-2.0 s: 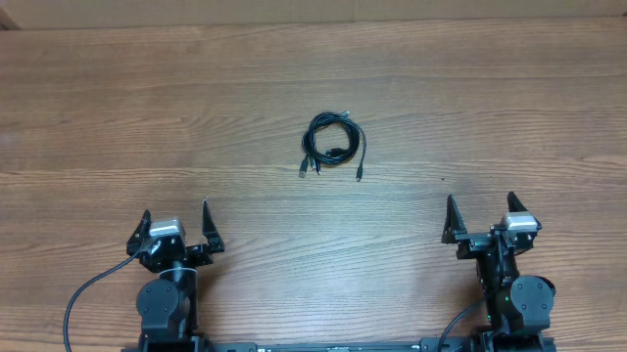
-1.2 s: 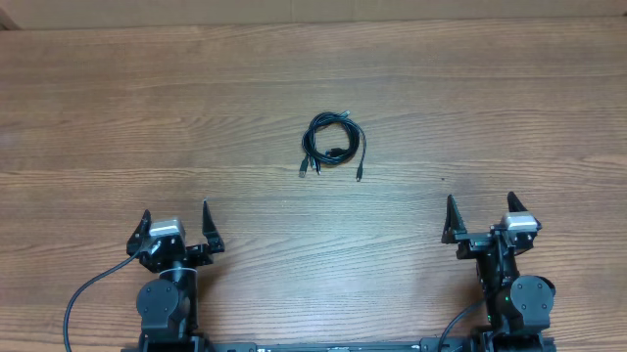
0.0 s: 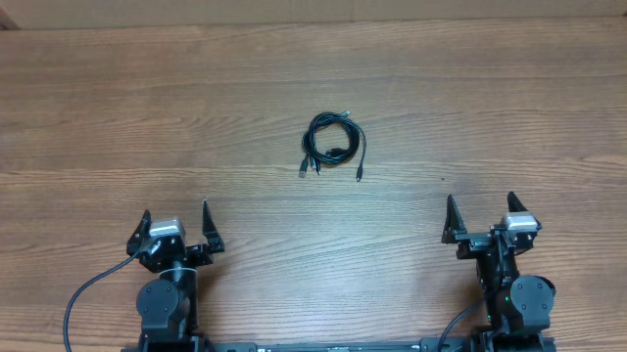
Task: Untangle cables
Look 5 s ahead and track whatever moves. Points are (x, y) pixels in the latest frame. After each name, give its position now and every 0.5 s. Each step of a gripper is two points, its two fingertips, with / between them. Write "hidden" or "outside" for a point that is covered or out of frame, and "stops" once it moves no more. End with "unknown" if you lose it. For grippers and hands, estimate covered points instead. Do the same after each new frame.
black cable bundle: (332, 143) (332, 143) (332, 143) (332, 143) (332, 143) (332, 144) (331, 128) (339, 44) (347, 48) (346, 31) hidden
robot's left gripper: (150, 212)/(203, 204) (174, 210)/(223, 207) (158, 150)/(224, 163) (223, 46)/(285, 59) (293, 120)/(334, 124) (301, 145)/(320, 144) (308, 102)/(309, 102) (296, 37)/(297, 37) (310, 41)/(311, 42) (313, 22)/(314, 22) outside
robot's right gripper: (452, 197)/(507, 193) (447, 196)/(490, 196) (452, 149)/(501, 157) (451, 16)/(512, 26) (441, 53)/(499, 61) (445, 71)/(483, 75) (464, 75)/(464, 75) (412, 59)/(412, 59) (376, 79)/(392, 33) (365, 58)/(385, 25) (389, 59)/(426, 10)

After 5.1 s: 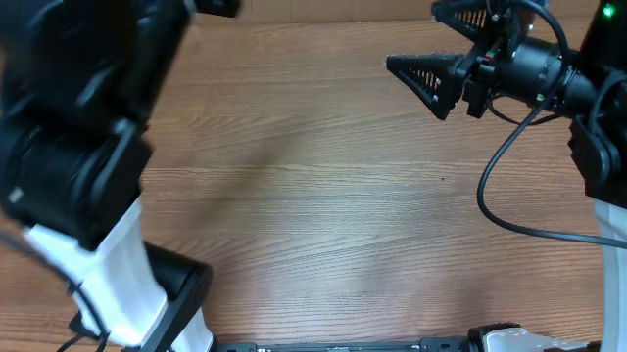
black cable bundle: hidden (233, 8) (244, 117) (269, 152) (298, 162) (312, 166) (269, 152) (227, 137) (272, 119) (275, 122) (278, 125)
robot's left gripper: outside outside (194, 135)/(195, 135) (315, 166)/(315, 166) (303, 152)/(303, 152) (294, 151)/(295, 151) (236, 157)/(237, 158) (186, 147)/(186, 147) (256, 116)/(256, 116) (265, 115)/(265, 115) (226, 142)/(226, 142)
robot's right gripper: (393, 59)/(432, 11) (393, 56)/(434, 12) (395, 59)/(436, 14) (403, 118)/(421, 90) (375, 145)/(388, 120) (339, 164)/(340, 163) (373, 84)/(373, 84) (410, 71)/(410, 70) (327, 126)/(360, 88) (320, 112)/(331, 102) (376, 70)/(376, 70)

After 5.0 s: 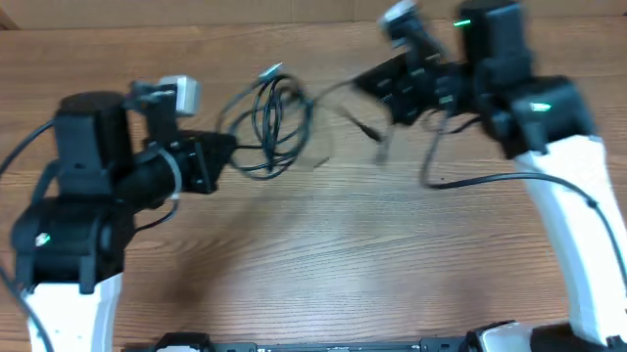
black cable bundle: (278, 125) (207, 154) (220, 125) (223, 118) (235, 113) (237, 88) (237, 100) (213, 130) (189, 160) (185, 254) (185, 254)
robot's left gripper: (226, 142)/(226, 142) (180, 146)/(180, 146) (184, 113)/(184, 113) (196, 110)/(196, 110) (214, 109)/(214, 109) (212, 79)/(212, 79) (234, 86)/(234, 86) (232, 91)/(232, 91) (159, 144)/(162, 144) (167, 127)/(168, 127) (199, 157)/(236, 156)
robot's right gripper: (376, 70)/(376, 70) (440, 52)/(440, 52) (315, 100)/(357, 79) (293, 67)/(332, 83) (266, 79)/(302, 95) (260, 79)/(296, 91) (254, 85)/(290, 95) (278, 93)/(278, 93) (436, 29)/(436, 29) (453, 39)/(463, 41) (410, 59)/(464, 62)

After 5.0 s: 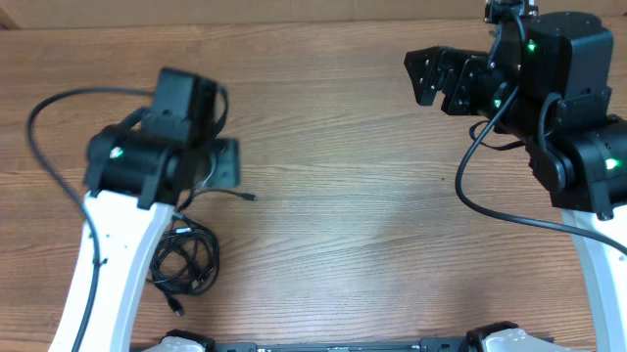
black cable bundle: (185, 254) (185, 254) (185, 254) (185, 254) (185, 254) (185, 254) (185, 254) (185, 256) (218, 219) (286, 129) (298, 118)
robot's left gripper: (194, 165)/(231, 164) outside (156, 60)/(230, 78) (147, 230)/(199, 221) (145, 269)/(191, 234) (166, 259)/(202, 229) (176, 268)/(205, 240) (182, 275)/(208, 248) (222, 234)/(222, 234) (285, 121)/(285, 121) (297, 107)/(297, 107)
robot's right gripper: (410, 60)/(464, 63) (406, 69)/(460, 70) (406, 73)/(460, 74) (402, 75)/(455, 75) (383, 102)/(434, 100) (380, 107)/(431, 105) (381, 112)/(432, 110) (382, 118)/(433, 113) (381, 115)/(433, 109) (380, 93)/(423, 84) (328, 106)/(365, 94)

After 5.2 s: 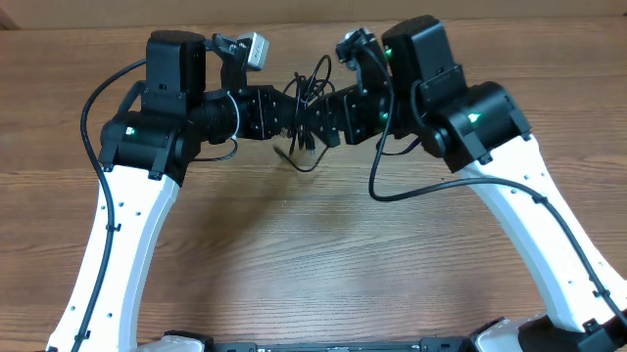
black cable bundle: (304, 113) (294, 105) (284, 100) (284, 98) (299, 127) (352, 168) (383, 186) stops
robot's left gripper: (298, 105)/(298, 105) (288, 95)/(288, 95) (273, 89)/(274, 89) (277, 82)/(277, 82) (274, 93)/(275, 93) (222, 108)/(271, 107) (220, 108)/(270, 108) (219, 113)/(269, 117) (219, 118)/(269, 124) (219, 122)/(268, 129) (217, 123)/(267, 130)
robot's right gripper: (304, 117)/(340, 102) (292, 113)/(327, 97) (302, 94)/(341, 79) (301, 98)/(316, 91) (309, 97)/(309, 97) (397, 43)/(397, 43) (369, 84)/(396, 76) (363, 203)/(386, 190) (352, 222)/(372, 204) (351, 222)/(369, 207) (366, 236)/(367, 236)

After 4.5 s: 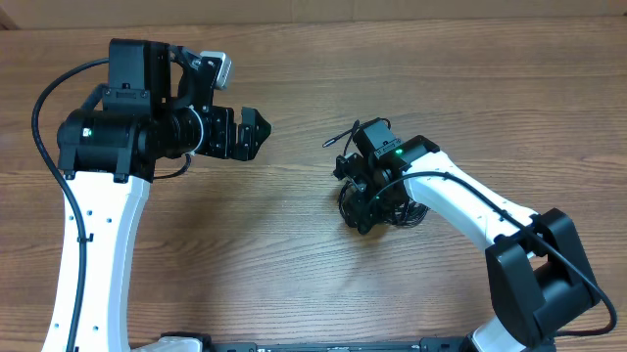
black cable bundle: (383, 186) (383, 186) (383, 186) (383, 186) (383, 186) (383, 186) (383, 186) (381, 189) (379, 194) (364, 196) (392, 119)
robot's left gripper: (219, 122)/(268, 129) (217, 123)/(267, 130) (217, 123)/(266, 130) (213, 126)/(263, 134) (212, 130)/(263, 138) (211, 131)/(262, 139) (211, 132)/(261, 140) stops
robot's right gripper: (351, 222)/(369, 207) (366, 236)/(367, 236) (354, 239)/(364, 231) (348, 239)/(372, 222) (360, 221)/(383, 202) (359, 227)/(378, 213) (357, 232)/(377, 218) (358, 230)/(376, 217) (363, 230)/(364, 230) (339, 201)/(339, 201) outside

